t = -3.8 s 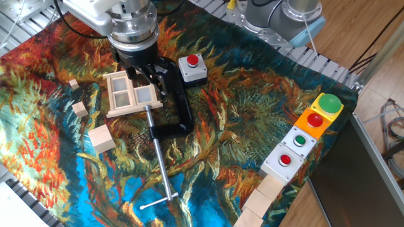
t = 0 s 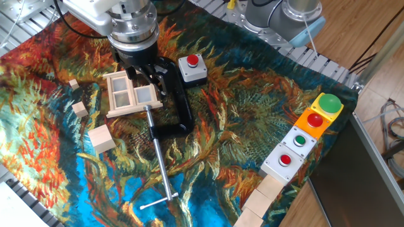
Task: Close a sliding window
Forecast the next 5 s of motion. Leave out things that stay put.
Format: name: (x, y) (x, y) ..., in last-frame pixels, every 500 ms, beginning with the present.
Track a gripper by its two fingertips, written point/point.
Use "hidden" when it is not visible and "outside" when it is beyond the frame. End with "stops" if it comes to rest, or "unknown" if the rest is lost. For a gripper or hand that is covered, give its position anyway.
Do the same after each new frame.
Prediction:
gripper: (162, 96)/(135, 77) (146, 96)/(145, 96) (143, 107)/(142, 106) (144, 108)/(143, 108) (148, 104)/(147, 104) (144, 104)/(144, 104) (139, 103)/(138, 103) (135, 97)/(134, 97) (132, 107)/(132, 107) (133, 112)/(133, 111) (136, 99)/(135, 99)

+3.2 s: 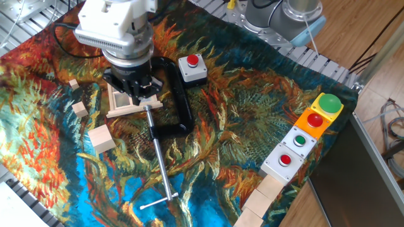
gripper: (138, 102)/(137, 101) (134, 97)/(134, 97) (132, 109)/(132, 108) (134, 110)/(134, 110) (135, 99)/(135, 99) (132, 101)/(131, 101) (131, 97)/(130, 97) (138, 97)/(138, 97) (143, 97)/(143, 97) (142, 94)/(141, 94) (141, 94)/(141, 94)

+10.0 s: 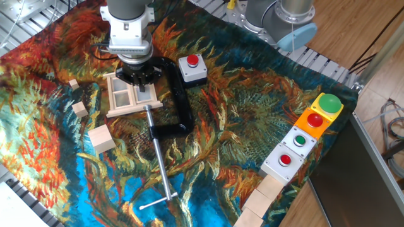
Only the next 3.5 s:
sliding window pane with wooden sash: (143, 93) (143, 90) (142, 84) (141, 79) stops
gripper: (144, 90)/(143, 90) (143, 87)/(143, 87) (143, 83)/(143, 83) (143, 77)/(142, 77) (143, 73)/(143, 73) (145, 74)/(145, 74) (139, 73)/(139, 73) (144, 78)/(144, 78)

